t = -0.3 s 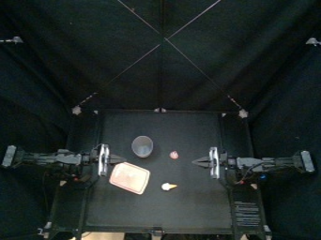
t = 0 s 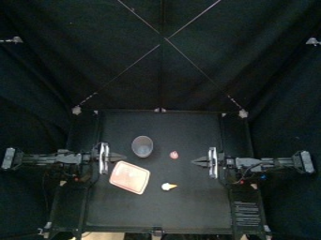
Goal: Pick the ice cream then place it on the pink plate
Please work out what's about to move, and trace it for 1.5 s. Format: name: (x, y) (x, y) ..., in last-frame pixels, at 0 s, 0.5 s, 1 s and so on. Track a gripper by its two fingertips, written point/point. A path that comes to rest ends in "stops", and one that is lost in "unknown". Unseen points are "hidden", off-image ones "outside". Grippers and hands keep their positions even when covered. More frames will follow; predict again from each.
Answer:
right gripper: (191, 161)/(191, 162) (181, 178)/(182, 180) (174, 180)/(175, 186) (169, 182)/(170, 190)

